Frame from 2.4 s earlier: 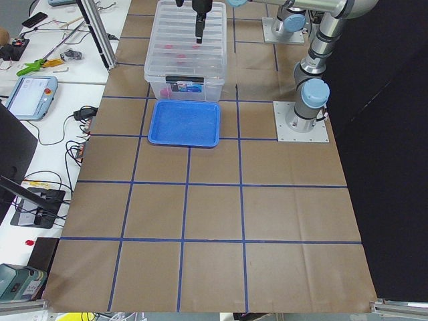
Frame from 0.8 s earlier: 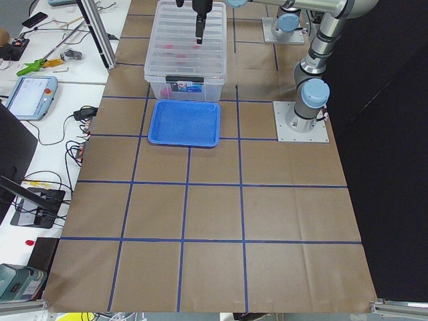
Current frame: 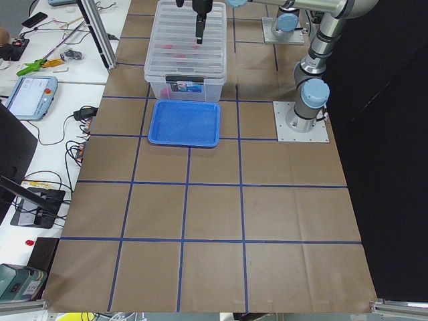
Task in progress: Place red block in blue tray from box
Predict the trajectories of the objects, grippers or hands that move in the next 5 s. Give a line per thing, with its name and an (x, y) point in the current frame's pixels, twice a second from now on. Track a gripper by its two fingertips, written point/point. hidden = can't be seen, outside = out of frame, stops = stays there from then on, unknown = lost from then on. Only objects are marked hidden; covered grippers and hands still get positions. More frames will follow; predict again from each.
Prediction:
clear plastic box lid: (188, 37) (188, 35) (189, 32) (190, 26) (192, 21) (194, 17) (194, 14) (193, 12) stops
robot's left gripper: (200, 44)/(202, 31) (200, 44)/(202, 31) (200, 44)/(202, 31) (199, 46)/(203, 33) (199, 51)/(213, 42) (196, 53)/(214, 51) (187, 59)/(206, 59) (182, 68)/(199, 68) (177, 78)/(194, 79) (177, 86)/(192, 86) (179, 88)/(191, 89)
robot's right gripper: (203, 5)/outside (204, 6)/outside (204, 4)/outside (203, 0)/outside outside outside outside outside outside outside outside

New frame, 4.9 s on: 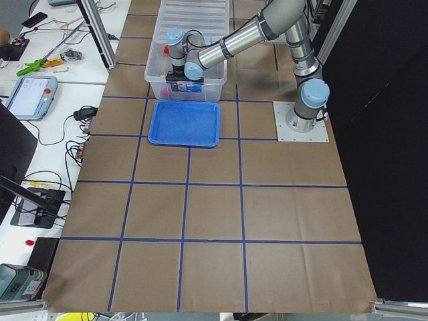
red block: hidden hidden (184, 72) (183, 88) (182, 105) (186, 117) (191, 124) stops
robot's left gripper: (178, 88)/(192, 88) (181, 85)/(187, 85) (185, 66)/(192, 66) (181, 79)/(188, 80) (178, 103)/(185, 103) (185, 123)/(192, 123) (187, 125)/(196, 125) (183, 103)/(202, 102) (190, 68)/(209, 64) (195, 59)/(214, 51) (202, 52)/(214, 40)

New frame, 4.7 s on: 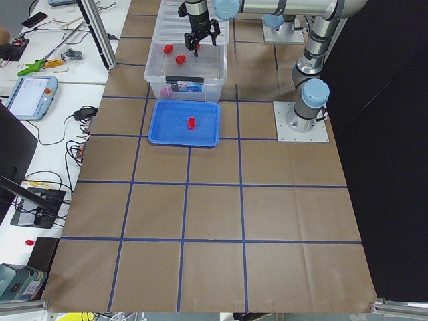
clear plastic box lid: (193, 11) (193, 11) (193, 12) (193, 14) (193, 15) (193, 17) (193, 19) (192, 22) (190, 25) (189, 28) (189, 31)
robot's left gripper: (198, 56)/(214, 46) (204, 50)/(212, 37) (205, 47)/(205, 34) stops
robot's right gripper: outside outside outside outside outside outside outside outside (211, 0)/outside (210, 2)/outside (209, 5)/outside

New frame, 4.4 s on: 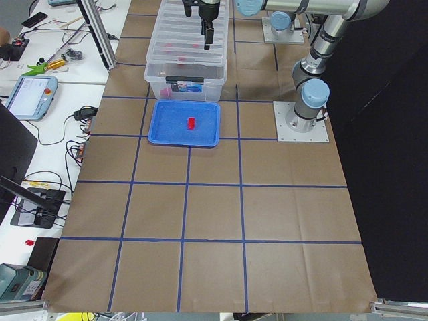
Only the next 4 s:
clear plastic box lid: (189, 27) (189, 31) (188, 34) (188, 37) stops
robot's right gripper: (210, 1)/outside (209, 4)/outside (208, 7)/outside (208, 8)/outside outside outside outside outside outside

